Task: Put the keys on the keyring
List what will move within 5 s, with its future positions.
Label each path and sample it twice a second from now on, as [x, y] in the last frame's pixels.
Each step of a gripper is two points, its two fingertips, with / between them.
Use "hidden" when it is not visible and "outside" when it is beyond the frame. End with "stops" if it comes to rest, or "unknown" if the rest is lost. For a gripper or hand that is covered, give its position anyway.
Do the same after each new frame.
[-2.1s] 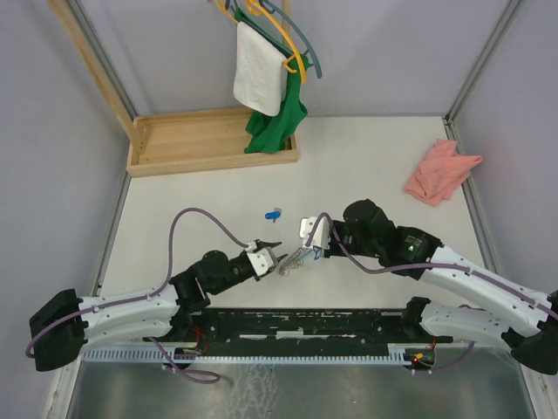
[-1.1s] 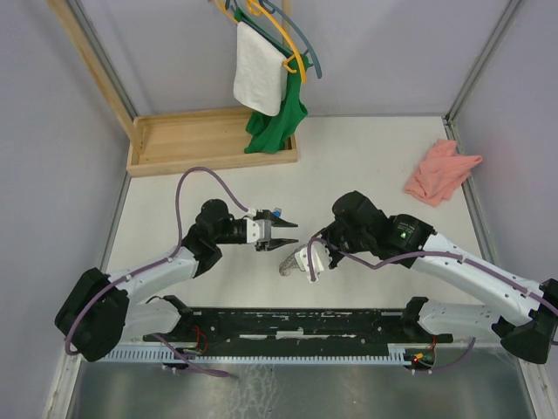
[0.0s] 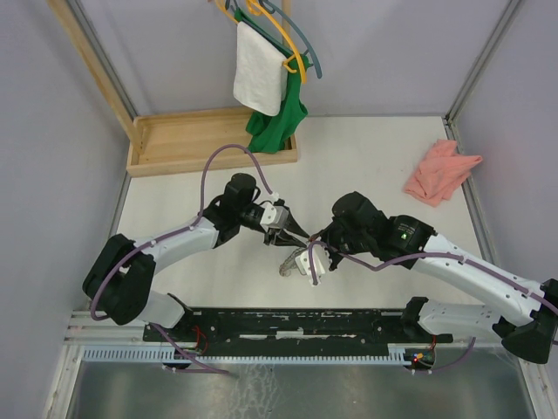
large metal keyring with tagged keys: [296, 260] [296, 260] [295, 259] [294, 257] [295, 257] [295, 253] [302, 252] [307, 254] [297, 254] [298, 254] [300, 258]
robot's left gripper: [309, 239]/[307, 246] [309, 240]/[307, 246] [309, 241]/[309, 241] [302, 233]/[302, 233] [300, 231]/[300, 231] [296, 228]/[298, 237] [300, 224]/[300, 238] [298, 226]/[299, 242] [290, 225]/[295, 240] [289, 226]/[293, 243] [300, 224]/[299, 240]
robot's right gripper: [311, 239]/[311, 239] [309, 239]/[309, 239] [311, 237]/[311, 237] [315, 240]/[315, 240] [311, 232]/[311, 232] [306, 228]/[306, 228] [308, 233]/[308, 233] [307, 233]/[307, 233] [302, 232]/[302, 232] [306, 233]/[306, 233] [309, 237]/[309, 237]

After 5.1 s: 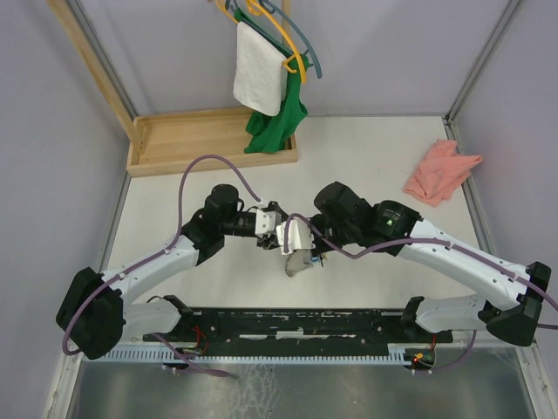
large metal keyring with tagged keys: [301, 259] [299, 253] [297, 241] [298, 247] [300, 248] [302, 248] [304, 249] [307, 250] [302, 251] [300, 254] [304, 256]
robot's left gripper: [300, 225]/[299, 242] [287, 223]/[293, 237] [293, 230]/[301, 243] [283, 235]/[292, 249] [284, 237]/[295, 252] [293, 233]/[302, 248] [301, 227]/[309, 240] [305, 233]/[306, 235] [304, 236]/[304, 236] [301, 242]/[301, 242] [296, 241]/[299, 248]
robot's right gripper: [309, 237]/[309, 237] [303, 230]/[303, 230] [302, 228]/[302, 228] [306, 228]/[306, 228] [310, 232]/[310, 232] [309, 232]/[309, 232] [308, 233]/[308, 233] [307, 234]/[307, 234] [311, 232]/[311, 232] [310, 238]/[310, 238] [308, 239]/[308, 239]

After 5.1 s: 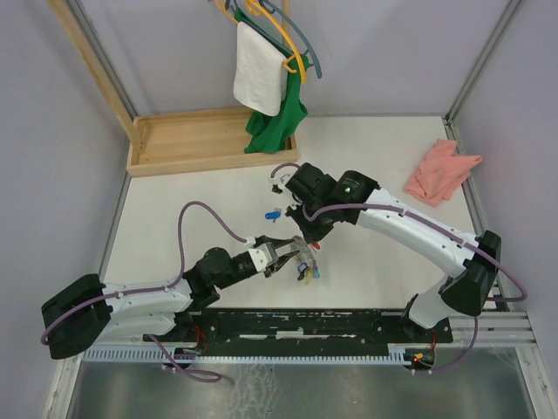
large metal keyring with tagged keys: [304, 257] [303, 255] [300, 256] [299, 257] [298, 257] [299, 258] [302, 253] [308, 237] [310, 238] [312, 245] [311, 245]
robot's left gripper: [295, 240]/[299, 249] [294, 238]/[302, 255] [296, 235]/[304, 249] [300, 242]/[300, 242] [299, 246]/[299, 246] [301, 253]/[301, 253] [302, 259]/[302, 259] [298, 247]/[302, 263] [277, 233]/[291, 251] [262, 236]/[282, 245] [279, 258]/[294, 262]
robot's right gripper: [308, 239]/[308, 239] [305, 240]/[305, 240] [302, 241]/[302, 241] [303, 241]/[303, 241] [308, 240]/[308, 240] [307, 246]/[307, 246] [304, 253]/[304, 253] [320, 231]/[320, 231] [331, 248]/[331, 248] [321, 262]/[321, 262] [324, 256]/[330, 252]

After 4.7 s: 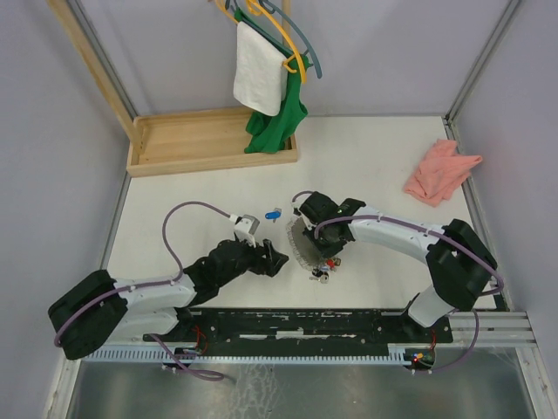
large metal keyring with tagged keys: [311, 246] [310, 244] [312, 244] [314, 244] [313, 245] [310, 247] [306, 249] [303, 250] [301, 251] [298, 247] [298, 247]
robot's left gripper: [268, 250]/[287, 256] [293, 261]/[304, 264] [307, 264]/[313, 265] [310, 264]/[316, 265] [309, 264]/[316, 265] [291, 254]/[298, 255] [280, 254]/[287, 255] [269, 256]/[275, 256] [274, 258]/[280, 258] [279, 259]/[283, 259] [278, 261]/[283, 261]
robot's right gripper: [323, 259]/[325, 258] [323, 255]/[330, 251] [329, 253]/[336, 249] [328, 251]/[335, 247] [326, 253]/[333, 249] [314, 259]/[323, 252] [299, 256]/[311, 246] [292, 261]/[305, 248] [293, 261]/[301, 253] [297, 260]/[300, 258] [297, 258]/[298, 257]

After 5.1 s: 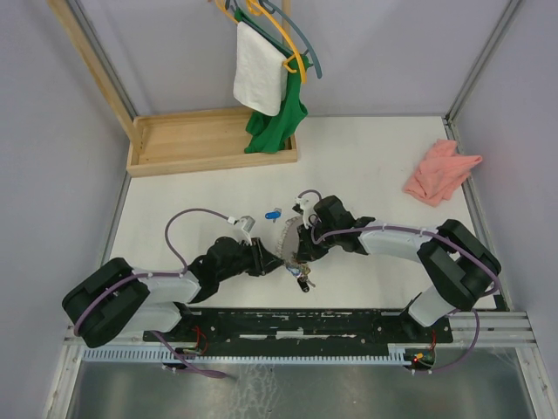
large metal keyring with tagged keys: [298, 247] [304, 246] [305, 241] [305, 240] [306, 239] [307, 240] [308, 241] [309, 242] [309, 242] [305, 242] [302, 246]
robot's left gripper: [278, 261]/[282, 261] [276, 262]/[282, 262] [278, 259]/[284, 259] [280, 253]/[284, 254] [285, 248]/[288, 249] [287, 249]/[291, 251] [290, 246]/[295, 249] [294, 247]/[294, 247] [293, 245]/[293, 245] stops
robot's right gripper: [297, 258]/[298, 257] [299, 257]/[299, 257] [297, 250]/[297, 250] [298, 249]/[298, 249] [300, 249]/[300, 249] [300, 248]/[300, 248] [300, 247]/[300, 247] [302, 248]/[302, 248] [304, 249]/[304, 249] [308, 249]/[315, 240] [301, 243]/[304, 233]

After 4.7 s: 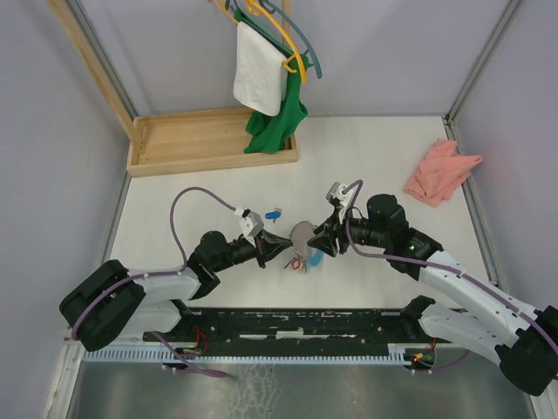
large metal keyring with tagged keys: [304, 243] [301, 248] [296, 251] [296, 252] [295, 255] [289, 276] [287, 277] [290, 270] [296, 263] [301, 262] [303, 261]
robot's left gripper: [292, 242]/[292, 242] [295, 243]/[295, 243] [293, 245]/[293, 245] [294, 245]/[294, 245] [291, 244]/[292, 249] [289, 245]/[291, 254] [264, 238]/[273, 244] [254, 263]/[264, 263] [261, 266]/[270, 265] [266, 270]/[270, 270] [267, 274]/[271, 274]
robot's right gripper: [308, 242]/[313, 232] [299, 245]/[301, 236] [297, 249]/[298, 241] [297, 249]/[297, 249] [299, 247]/[299, 247] [298, 253]/[298, 253] [294, 264]/[296, 260] [298, 268]/[301, 265] [310, 249]/[317, 245] [284, 264]/[289, 259] [282, 267]/[283, 264]

